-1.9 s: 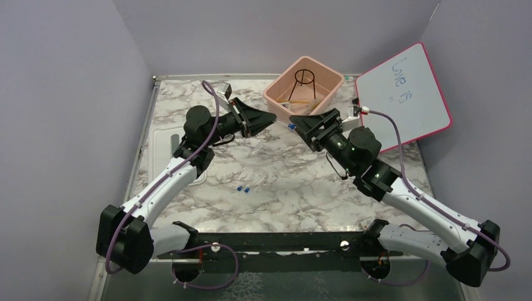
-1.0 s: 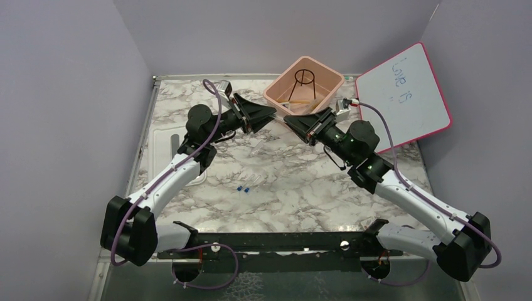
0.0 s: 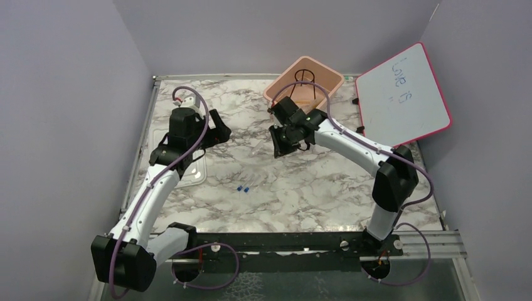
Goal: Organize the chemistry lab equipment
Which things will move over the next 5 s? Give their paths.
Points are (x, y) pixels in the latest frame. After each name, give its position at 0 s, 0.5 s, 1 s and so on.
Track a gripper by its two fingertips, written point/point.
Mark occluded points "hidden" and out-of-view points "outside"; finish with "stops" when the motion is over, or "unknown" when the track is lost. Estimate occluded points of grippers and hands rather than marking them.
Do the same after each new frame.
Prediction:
blue-capped test tube: (252, 183) (252, 183) (252, 183) (252, 183) (252, 183) (252, 183) (252, 183) (268, 195) (300, 213) (314, 219) (301, 206)
robot's left gripper: (209, 136)/(230, 130) (209, 143)/(232, 140) (207, 143)/(230, 140) (206, 143)/(229, 141) (206, 144)/(229, 141) (225, 153)/(239, 153) (251, 179)/(257, 180) (250, 185)/(258, 187) (253, 185)/(261, 187) (255, 180)/(264, 183) (255, 177)/(264, 179)
robot's right gripper: (277, 156)/(279, 155) (276, 163)/(279, 162) (275, 161)/(278, 160) (275, 164)/(277, 163) (271, 169)/(283, 164) (273, 155)/(286, 152) (284, 170)/(296, 169) (286, 170)/(297, 169) (298, 177)/(310, 178) (317, 208)/(332, 212) (324, 217)/(325, 217)

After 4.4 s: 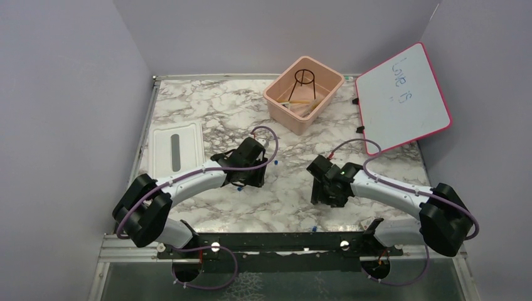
blue-capped test tube: (317, 221) (304, 208) (291, 196) (278, 180) (276, 171) (275, 165) (274, 164) hidden hidden (281, 151) (280, 154)
robot's left gripper: (255, 180)/(264, 183) (255, 178)/(264, 180) (256, 171)/(269, 173) (262, 166)/(275, 165) (269, 163)/(275, 161) (272, 164)/(276, 163) (271, 166)/(274, 166) (271, 160)/(272, 160) (277, 149)/(279, 150) (281, 147)/(283, 148) (279, 154)/(280, 154)
robot's right gripper: (315, 202)/(331, 205) (323, 216)/(327, 217) (309, 202)/(310, 203) (283, 173)/(283, 174) (282, 164)/(282, 165) (283, 161)/(283, 162) (283, 160)/(283, 161) (284, 153)/(288, 166) (309, 180)/(318, 189) (319, 198)/(329, 206) (319, 199)/(329, 206)

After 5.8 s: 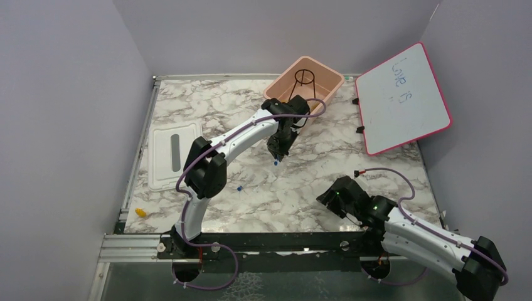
blue-capped test tube: (245, 182) (245, 182) (245, 182) (245, 182) (245, 182) (245, 182) (245, 182) (245, 182) (247, 183) (251, 179) (258, 164)
robot's left gripper: (279, 160)/(280, 160) (281, 159)/(282, 159) (278, 160)/(279, 161) (277, 160)/(280, 162) (275, 155)/(285, 161) (249, 149)/(262, 154) (240, 173)/(250, 175) (247, 176)/(252, 177) (251, 178)/(255, 179) (251, 178)/(253, 179) (259, 152)/(261, 152)
robot's right gripper: (319, 199)/(328, 206) (319, 199)/(328, 206) (319, 199)/(328, 206) (320, 199)/(328, 206) (320, 199)/(328, 206) (322, 200)/(331, 207) (320, 199)/(330, 205) (319, 196)/(328, 203) (318, 195)/(327, 202) (315, 195)/(325, 201) (282, 180)/(290, 181)

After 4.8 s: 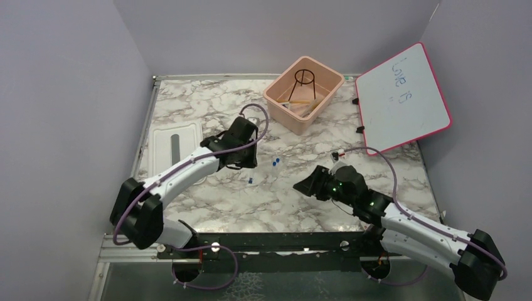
blue-capped test tube: (252, 173) (265, 154) (265, 147) (265, 147) (275, 160) (274, 164) (274, 167) (276, 163) (274, 147) (272, 145) (273, 142)
robot's left gripper: (255, 164)/(257, 164) (263, 141)/(264, 141) (258, 135)/(259, 134) (251, 139)/(259, 129) (265, 158)/(271, 155) (268, 162)/(269, 161) (268, 162)/(269, 161) (269, 156)/(270, 155) (266, 141)/(267, 140) (265, 141)/(266, 140) (252, 144)/(261, 136)
robot's right gripper: (295, 185)/(304, 188) (273, 167)/(276, 169) (267, 148)/(267, 152) (269, 150)/(268, 151) (277, 163)/(277, 163) (277, 168)/(277, 167) (278, 172)/(278, 171) (281, 166)/(282, 165) (281, 145)/(280, 151) (276, 142)/(276, 144) (278, 142)/(279, 143)

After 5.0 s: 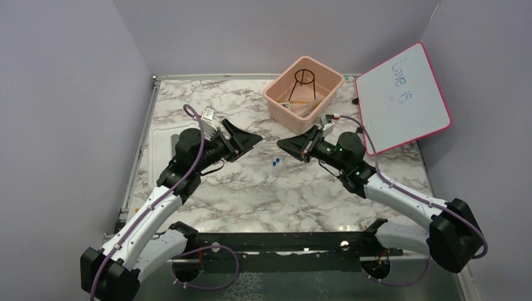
blue-capped test tube: (274, 142) (287, 142) (285, 151) (280, 153) (279, 155) stops
robot's left gripper: (252, 144)/(261, 136) (216, 132)/(235, 128) (207, 132)/(228, 128) (203, 132)/(225, 128) (202, 132)/(224, 128) (202, 132)/(224, 128) (203, 133)/(224, 129) (203, 133)/(225, 129) (203, 134)/(226, 129) (205, 150)/(219, 146) (197, 142)/(210, 137)
robot's right gripper: (278, 142)/(279, 143) (292, 141)/(294, 142) (289, 149)/(291, 149) (283, 152)/(285, 152) (282, 153)/(284, 153) (280, 153)/(283, 152) (281, 152)/(283, 152) (279, 154)/(285, 153) (278, 151)/(286, 150) (290, 160)/(298, 160) (288, 164)/(296, 163)

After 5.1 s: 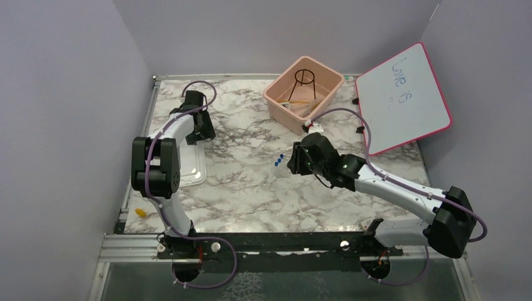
white plastic bin lid: (176, 155) (182, 154) (192, 153) (198, 154) (204, 153) (207, 152) (219, 135) (251, 100) (292, 80) (304, 74) (303, 77)
robot's left gripper: (197, 143)/(210, 139) (201, 146)/(204, 145) (215, 140)/(217, 139) (220, 141)/(222, 140) (226, 137)/(228, 136) (223, 136)/(227, 134) (202, 120)/(220, 114) (197, 107)/(216, 102) (207, 141)/(225, 136) stops
robot's right gripper: (289, 164)/(296, 163) (290, 160)/(297, 160) (274, 160)/(281, 159) (233, 160)/(245, 159) (219, 162)/(229, 163) (218, 159)/(221, 160) (226, 153)/(228, 154) (277, 97)/(279, 99) (303, 85)/(304, 88) (307, 82)/(308, 85) (308, 88)/(309, 91)

